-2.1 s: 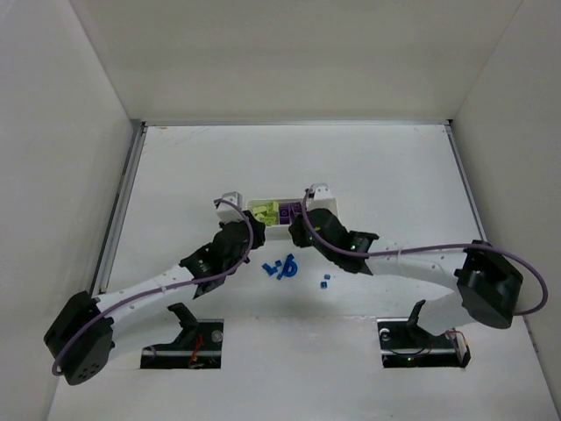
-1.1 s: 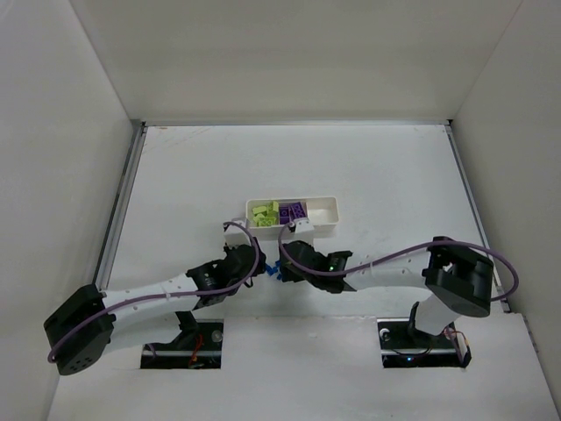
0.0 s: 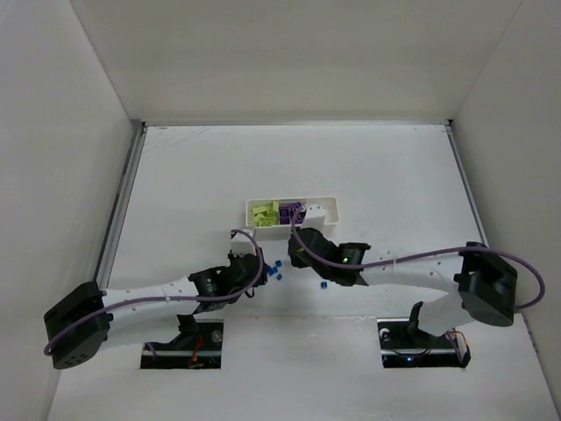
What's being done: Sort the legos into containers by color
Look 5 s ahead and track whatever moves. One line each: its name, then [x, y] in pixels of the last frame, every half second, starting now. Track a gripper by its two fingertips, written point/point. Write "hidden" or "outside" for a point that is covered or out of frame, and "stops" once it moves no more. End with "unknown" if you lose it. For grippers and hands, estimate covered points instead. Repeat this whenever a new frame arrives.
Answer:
robot's left gripper: [256, 266]/[266, 266] [264, 266]/[274, 268] [266, 268]/[274, 270] [268, 269]/[273, 270] [269, 268]/[275, 269] [271, 264]/[275, 265] [273, 258]/[277, 259] [305, 221]/[309, 221] [312, 207]/[320, 208] [280, 221]/[290, 222] [253, 258]/[263, 258]
robot's right gripper: [291, 248]/[295, 248] [322, 206]/[326, 206] [315, 205]/[329, 205] [322, 245]/[331, 245] [320, 276]/[334, 274] [320, 286]/[330, 284] [320, 283]/[325, 282] [329, 257]/[333, 257] [333, 242]/[337, 243] [326, 218]/[330, 218] [317, 210]/[331, 210]

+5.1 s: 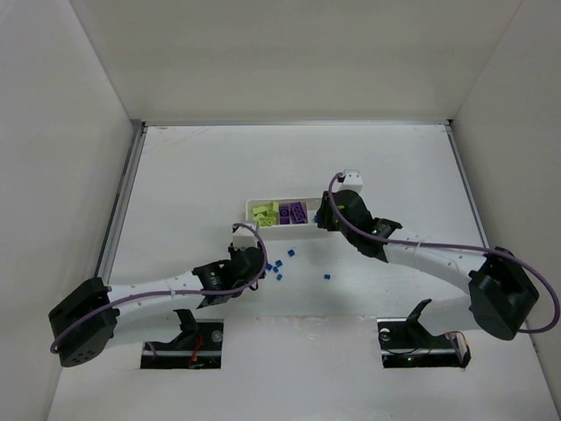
small blue lego: [327, 276] [327, 276] hidden hidden hidden hidden [310, 209] [311, 209] hidden hidden [311, 210]
robot's left gripper: [253, 259]/[263, 260] [257, 265]/[264, 266] [259, 263]/[267, 264] [260, 260]/[269, 261] [260, 259]/[269, 261] [263, 259]/[270, 260] [264, 257]/[268, 258] [282, 233]/[286, 234] [317, 208]/[323, 209] [298, 216]/[306, 217] [255, 248]/[263, 248]
robot's right gripper: [318, 212]/[329, 212] [320, 264]/[331, 262] [321, 275]/[334, 273] [324, 279]/[333, 278] [324, 276]/[329, 276] [325, 255]/[330, 255] [320, 205]/[329, 206] [336, 214]/[341, 215] [343, 228]/[352, 229] [319, 243]/[326, 243] [281, 261]/[290, 259]

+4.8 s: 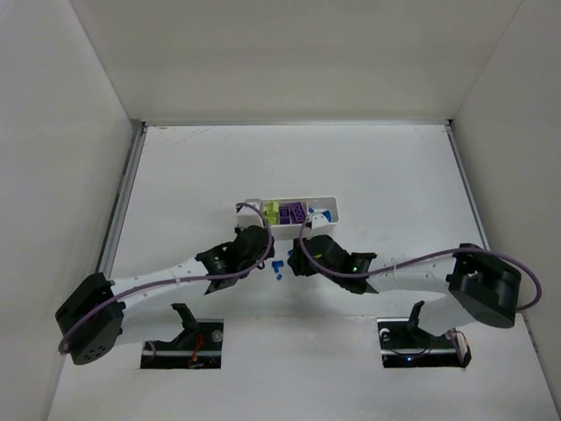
small blue lego: [280, 263] hidden hidden hidden hidden hidden hidden hidden [324, 211] stops
robot's left gripper: [265, 238]/[273, 238] [252, 252]/[260, 252] [253, 254]/[261, 254] [252, 257]/[262, 256] [266, 256]/[278, 257] [269, 256]/[281, 257] [269, 257]/[279, 258] [271, 255]/[278, 256] [269, 244]/[275, 244] [258, 236]/[263, 235] [256, 232]/[261, 231]
robot's right gripper: [288, 260]/[299, 257] [279, 266]/[287, 263] [277, 262]/[283, 260] [282, 261]/[286, 259] [293, 246]/[297, 245] [322, 213]/[331, 213] [312, 227]/[324, 226] [300, 251]/[311, 249] [289, 254]/[300, 251] [287, 251]/[295, 249] [290, 251]/[294, 250]

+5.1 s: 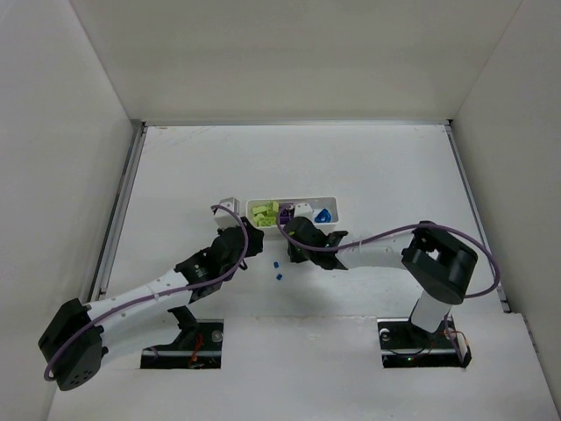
robot's left gripper: [256, 232]/[261, 231] [287, 215]/[293, 214] [313, 205]/[322, 204] [290, 217]/[299, 217] [274, 252]/[283, 253] [270, 259]/[279, 260] [274, 260]/[280, 260] [265, 251]/[269, 251] [251, 246]/[255, 245] stops
robot's right gripper: [290, 251]/[294, 250] [315, 235]/[319, 235] [333, 234]/[336, 234] [326, 216]/[330, 216] [318, 210]/[330, 211] [308, 259]/[314, 258] [302, 272]/[308, 271] [284, 286]/[294, 282] [272, 282]/[282, 279] [273, 276]/[281, 274] [273, 271]/[277, 271]

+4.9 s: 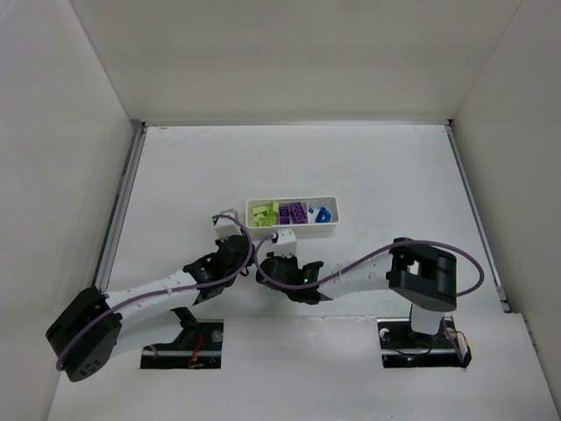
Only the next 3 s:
robot's left gripper: [249, 246]/[253, 245] [249, 243]/[253, 242] [295, 212]/[300, 212] [310, 202]/[322, 202] [255, 219]/[271, 217] [204, 234]/[231, 220] [194, 250]/[220, 233]
robot's right gripper: [272, 272]/[278, 271] [282, 272]/[285, 271] [318, 257]/[320, 257] [332, 240]/[334, 240] [324, 205]/[329, 206] [340, 204]/[355, 208] [372, 222]/[390, 232]

